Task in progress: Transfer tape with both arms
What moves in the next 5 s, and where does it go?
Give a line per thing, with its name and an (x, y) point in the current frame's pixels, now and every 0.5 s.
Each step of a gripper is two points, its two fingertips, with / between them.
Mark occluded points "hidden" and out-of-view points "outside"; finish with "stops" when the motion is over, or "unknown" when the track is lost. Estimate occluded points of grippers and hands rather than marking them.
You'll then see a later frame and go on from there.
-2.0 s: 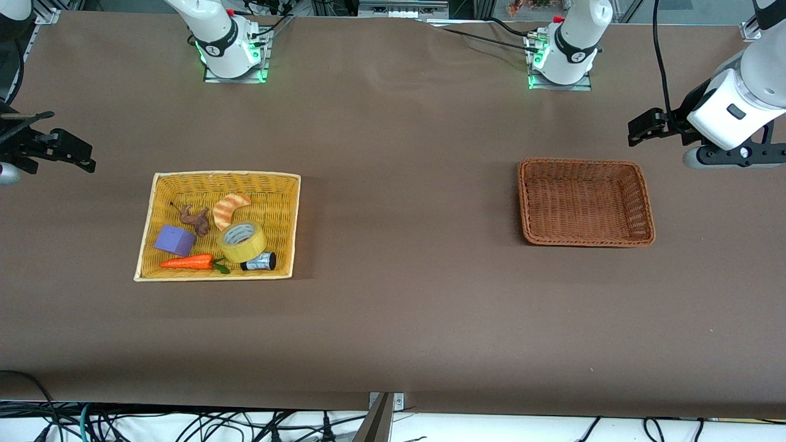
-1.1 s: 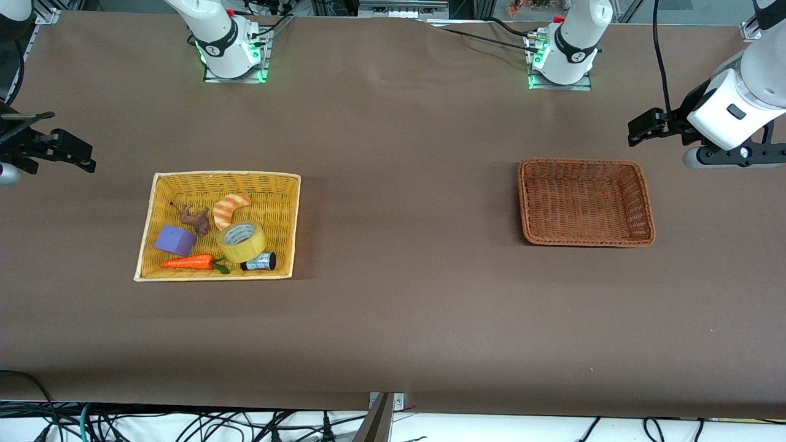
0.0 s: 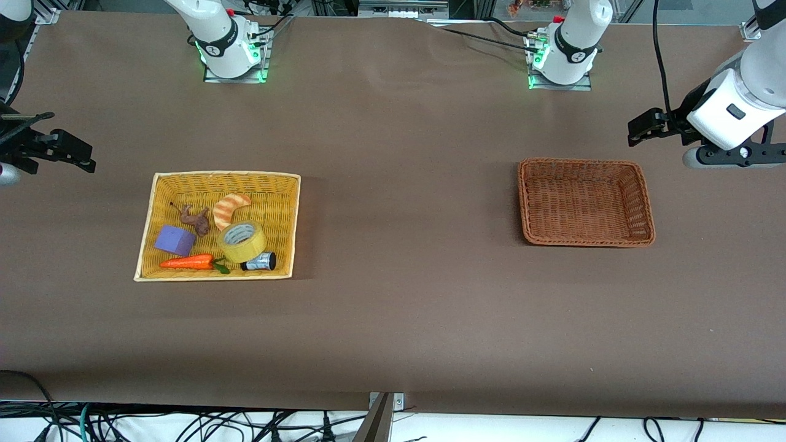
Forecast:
robot's right gripper: (38, 169)/(91, 168) (38, 169)/(91, 168) (38, 169)/(91, 168) (45, 174)/(97, 173) (105, 210)/(151, 210) (203, 244)/(242, 247) (213, 246)/(249, 250) (226, 238)/(257, 248) (229, 236)/(259, 248) (234, 237)/(260, 249) (245, 244)/(253, 248)

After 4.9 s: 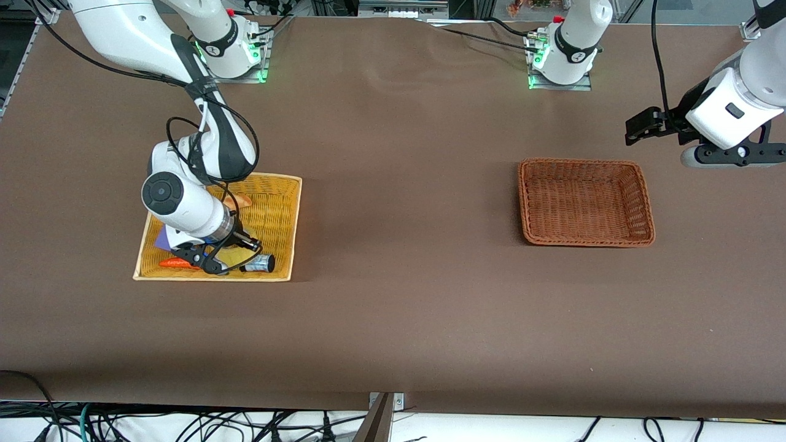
yellow tape roll: (238, 247) (239, 246) (264, 233) (324, 211) (387, 196) (411, 192) stops
robot's left gripper: (629, 140)/(677, 139) (629, 140)/(677, 139) (629, 139)/(678, 139) (629, 139)/(678, 139) (619, 137)/(665, 138) (596, 159)/(639, 161) (541, 172)/(581, 174) (470, 198)/(506, 196) (462, 202)/(496, 200) (436, 193)/(467, 191) (415, 192)/(444, 189)
robot's right gripper: (244, 244)/(253, 248) (245, 245)/(253, 248) (262, 232)/(269, 234) (329, 204)/(336, 208) (399, 193)/(406, 197) (420, 196)/(426, 200) (427, 202)/(432, 206) (422, 196)/(442, 210) (395, 191)/(427, 205) (250, 221)/(291, 222) (139, 225)/(182, 226)

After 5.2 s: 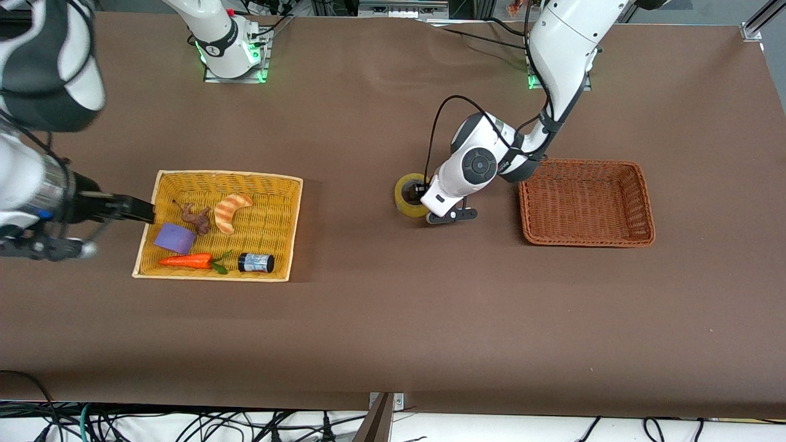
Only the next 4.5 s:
yellow tape roll: (414, 195) (414, 194) (463, 195) (551, 196) (567, 208) stops
robot's left gripper: (416, 193)/(442, 191) (426, 191)/(433, 191) (474, 193)/(482, 193) (568, 197)/(576, 198) (580, 210)/(588, 211) (572, 210)/(594, 214) (595, 197)/(635, 206) (598, 178)/(643, 189) (614, 162)/(662, 170) (614, 158)/(661, 163)
robot's right gripper: (104, 217)/(151, 219) (19, 157)/(67, 164) (44, 145)/(95, 148) (45, 156)/(94, 159) (38, 165)/(88, 168) stops

